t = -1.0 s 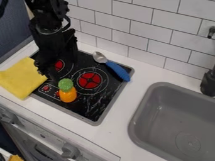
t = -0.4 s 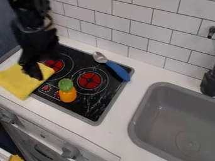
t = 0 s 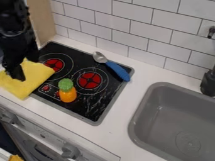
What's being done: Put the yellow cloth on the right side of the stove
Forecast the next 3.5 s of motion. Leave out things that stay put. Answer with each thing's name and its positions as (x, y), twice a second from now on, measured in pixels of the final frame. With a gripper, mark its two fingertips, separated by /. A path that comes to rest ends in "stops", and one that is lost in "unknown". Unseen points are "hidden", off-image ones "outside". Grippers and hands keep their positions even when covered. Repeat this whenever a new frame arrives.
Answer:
yellow cloth: (24, 78) (25, 75) (26, 73) (36, 69) (53, 65) (71, 65) (94, 77) (108, 91)
black robot gripper: (23, 80)/(36, 62) (20, 81)/(32, 65) (18, 82)/(27, 67) (28, 80)/(36, 66) (45, 76)/(54, 62) (63, 75)/(73, 62) (87, 87)/(98, 74) (102, 103)/(116, 89)

